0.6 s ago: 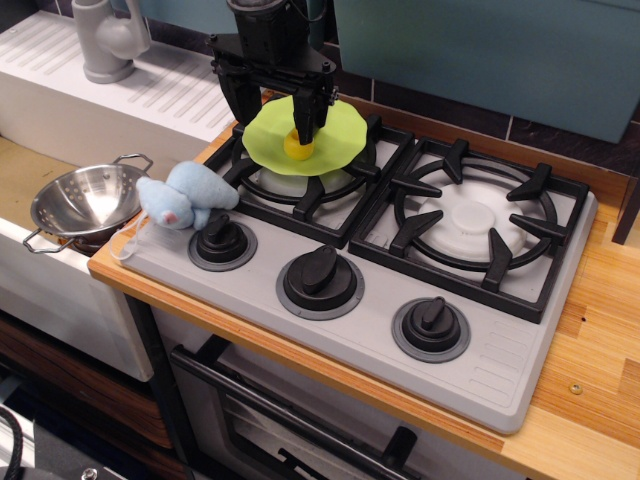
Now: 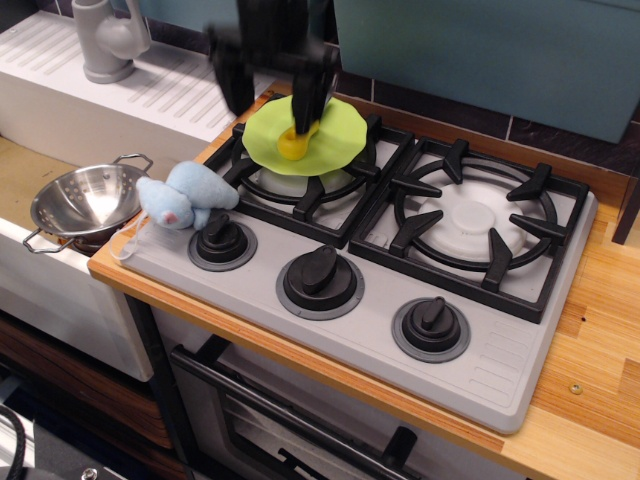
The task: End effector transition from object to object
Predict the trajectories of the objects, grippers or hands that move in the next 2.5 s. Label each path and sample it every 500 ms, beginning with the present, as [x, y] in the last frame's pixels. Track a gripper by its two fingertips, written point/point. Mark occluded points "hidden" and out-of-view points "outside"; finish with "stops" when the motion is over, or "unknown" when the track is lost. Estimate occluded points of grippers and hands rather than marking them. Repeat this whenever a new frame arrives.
black robot gripper: [239, 114]/[303, 134] [229, 32]/[297, 56] [185, 61]/[251, 85] [171, 124]/[235, 147] [156, 165]/[216, 188] [146, 188]/[206, 214]

